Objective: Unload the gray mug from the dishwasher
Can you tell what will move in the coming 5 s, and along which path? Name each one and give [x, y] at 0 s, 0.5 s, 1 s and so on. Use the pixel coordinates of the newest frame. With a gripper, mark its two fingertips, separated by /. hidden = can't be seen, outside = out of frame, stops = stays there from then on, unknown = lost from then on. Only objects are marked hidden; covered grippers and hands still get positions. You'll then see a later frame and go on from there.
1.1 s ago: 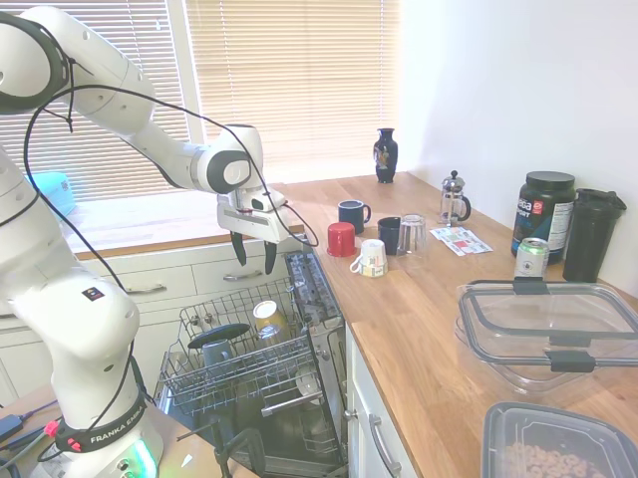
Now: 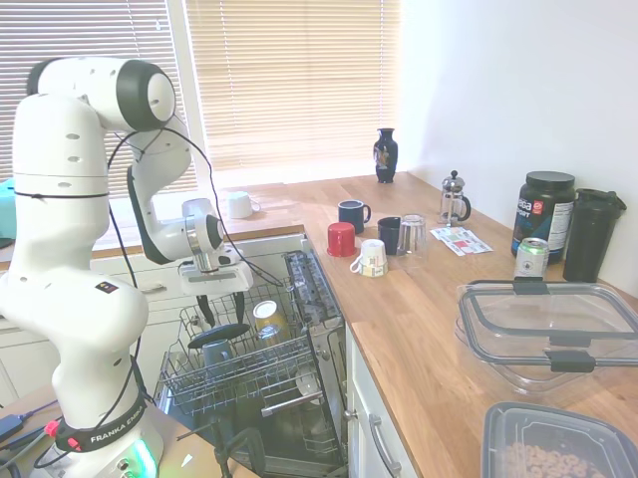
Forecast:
gray mug: [218, 357] [218, 357] [218, 357] [218, 357] [218, 357] [218, 357] [218, 357] [217, 357] [215, 357] [215, 354] [220, 341]
gripper: [240, 321]/[215, 323] [249, 338]/[223, 344] [255, 343]/[229, 352] [256, 336]/[229, 346] [242, 349]/[214, 359] [235, 356]/[207, 366] [236, 358]/[208, 368] [230, 363]/[201, 372] [221, 366]/[205, 370] [215, 373]/[211, 374] [217, 353]/[214, 354]

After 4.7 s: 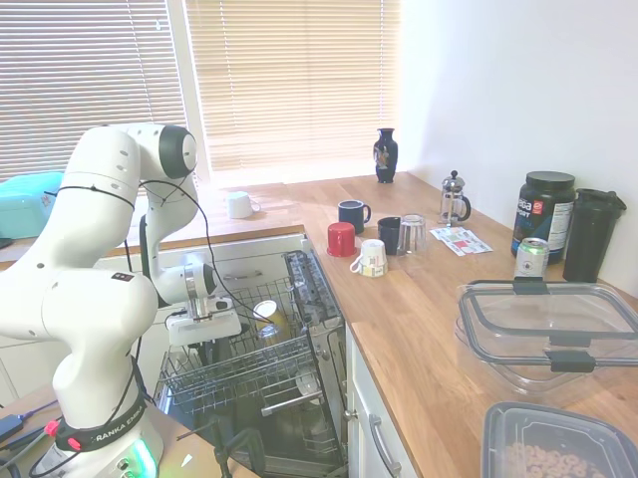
gray mug: [215, 353] [223, 334] [230, 319] [239, 287] [252, 252] [270, 225] [291, 222] [299, 227] [310, 228] [318, 227] [322, 228]
gripper: [214, 367]/[212, 367] [219, 340]/[216, 340] [228, 329]/[226, 329] [233, 299]/[231, 299] [239, 266]/[237, 266] [259, 237]/[258, 237] [281, 228]/[280, 228] [288, 238]/[287, 237] [301, 237]/[299, 237] [311, 238]/[309, 237] [315, 242]/[314, 242]

